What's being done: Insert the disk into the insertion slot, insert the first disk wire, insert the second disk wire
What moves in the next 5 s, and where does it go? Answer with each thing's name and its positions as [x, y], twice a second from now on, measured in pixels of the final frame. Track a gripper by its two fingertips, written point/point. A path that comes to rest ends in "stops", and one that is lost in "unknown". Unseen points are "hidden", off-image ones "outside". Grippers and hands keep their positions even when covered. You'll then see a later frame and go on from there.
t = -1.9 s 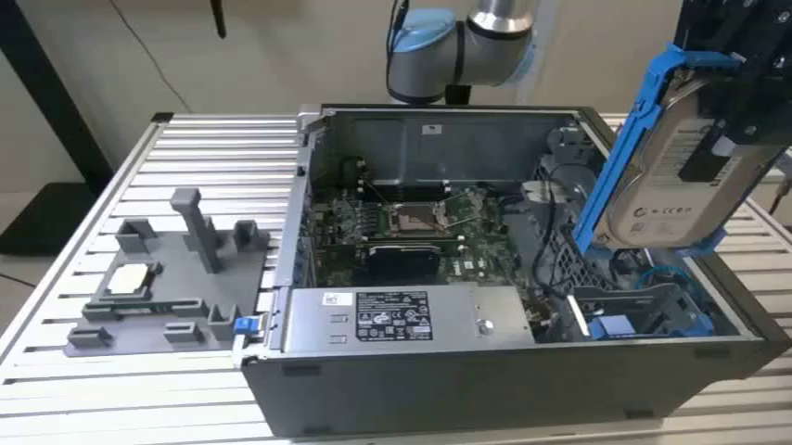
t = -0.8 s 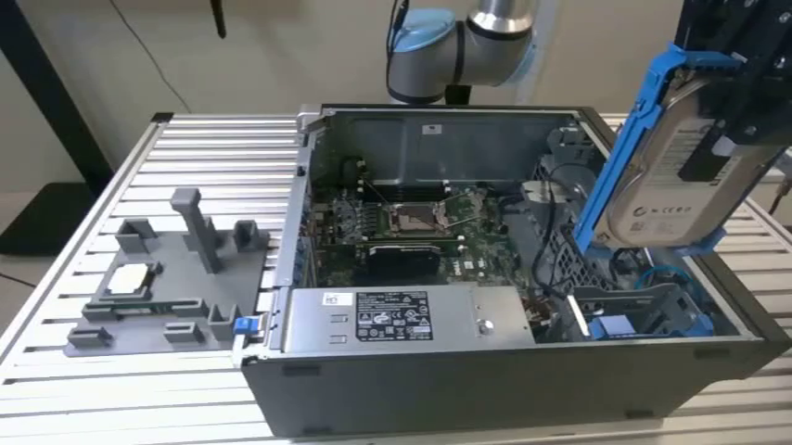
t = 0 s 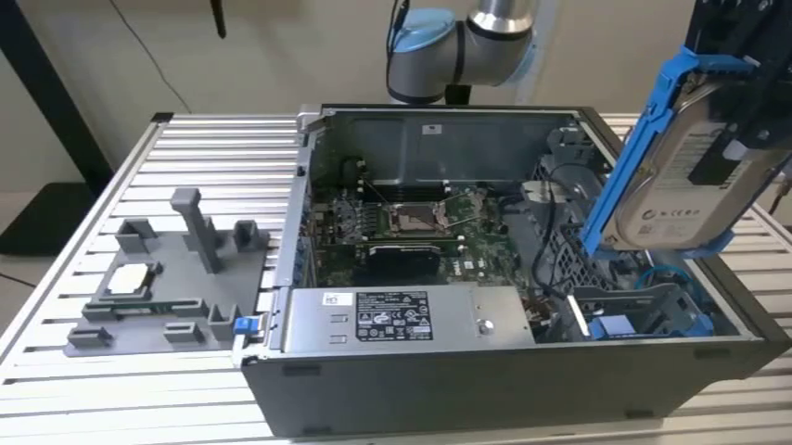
hard disk in blue caddy: [689, 162] [691, 165] [693, 169] [695, 173] [697, 178] [697, 183] [696, 190] [695, 197] [693, 205] [688, 213] [685, 218]
gripper: [694, 167]/[694, 167] [694, 170]/[694, 170] [696, 174]/[696, 174] [699, 178]/[699, 178] [701, 182]/[701, 182] [700, 188]/[700, 188] [701, 195]/[701, 195] [701, 203]/[701, 203] [696, 211]/[696, 211] [692, 217]/[692, 217] [690, 222]/[690, 222]

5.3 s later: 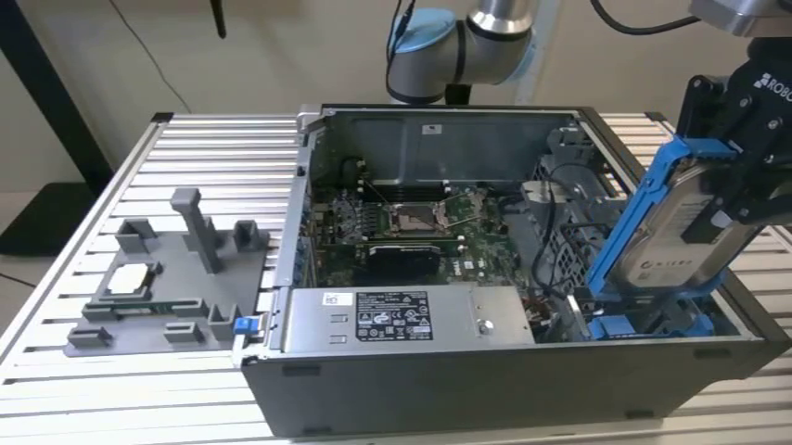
hard disk in blue caddy: [683, 221] [678, 227] [674, 234] [668, 240] [662, 247] [660, 248] [658, 250] [654, 254] [651, 257] [647, 261] [615, 326]
gripper: [687, 226]/[687, 226] [683, 232]/[683, 232] [679, 238]/[679, 238] [674, 244]/[674, 244] [670, 250]/[670, 250] [668, 251]/[668, 251] [665, 252]/[665, 252] [662, 253]/[662, 253] [656, 259]/[656, 259] [655, 261]/[655, 261] [638, 216]/[692, 293]

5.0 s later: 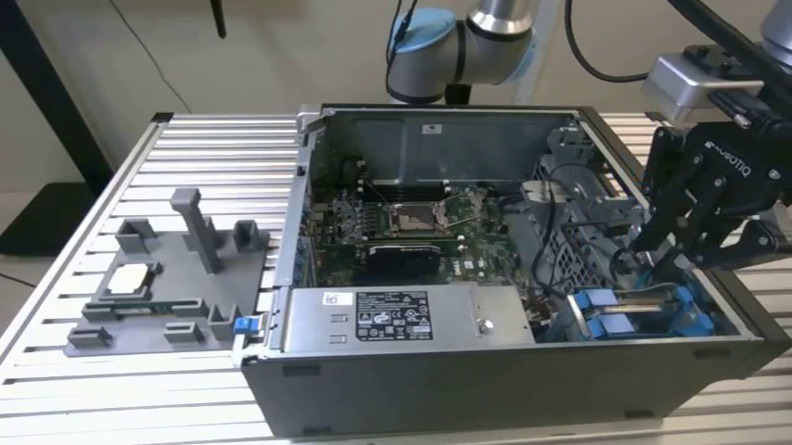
gripper: [638, 216]/[692, 293] [641, 208]/[698, 285] [642, 200]/[700, 278] [629, 196]/[683, 272] [620, 188]/[672, 260] [614, 184]/[663, 255] [612, 180]/[659, 251] [614, 181]/[660, 251] [608, 184]/[652, 253] stops

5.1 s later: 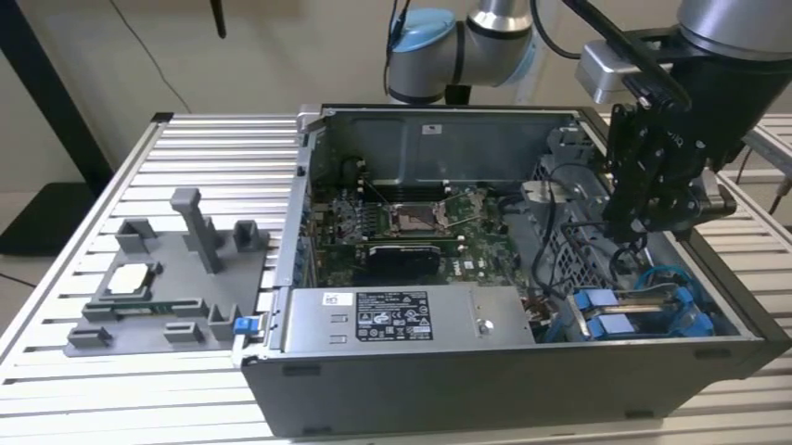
black disk wire: [583, 226] [583, 226] [583, 226] [583, 226] [583, 226] [583, 226] [583, 226] [587, 226] [591, 227] [595, 228] [599, 228]
gripper: [605, 186]/[648, 255] [604, 185]/[647, 255] [603, 184]/[645, 254] [603, 185]/[646, 254] [617, 226]/[617, 226] [617, 226]/[617, 226] [617, 227]/[617, 227] [621, 228]/[621, 228] [628, 233]/[628, 233] [636, 238]/[636, 238] [643, 243]/[643, 243]

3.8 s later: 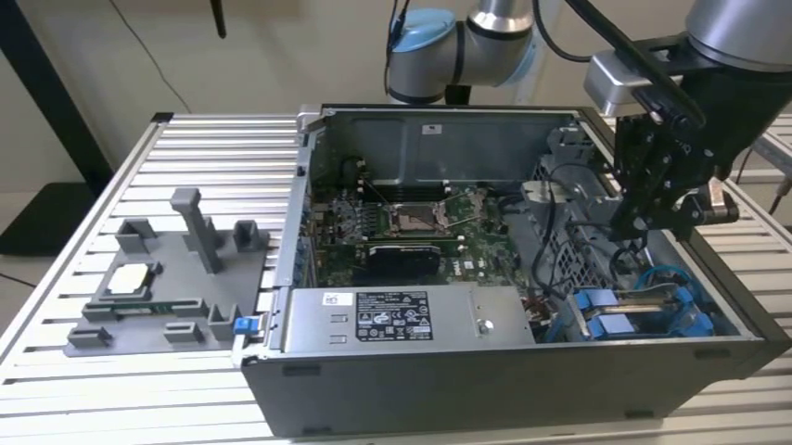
black disk wire: [589, 226] [593, 227] [597, 228] [601, 229] [605, 230] [606, 230] [607, 231] [610, 231] [613, 231] [618, 231] [621, 233]
gripper: [625, 231]/[625, 231] [633, 236]/[633, 236] [641, 241]/[641, 241] [647, 245]/[647, 245] [652, 248]/[652, 248] [654, 250]/[654, 250] [653, 253]/[653, 253] [653, 255]/[653, 255] [659, 258]/[659, 258] [666, 261]/[666, 261] [669, 267]/[669, 267]

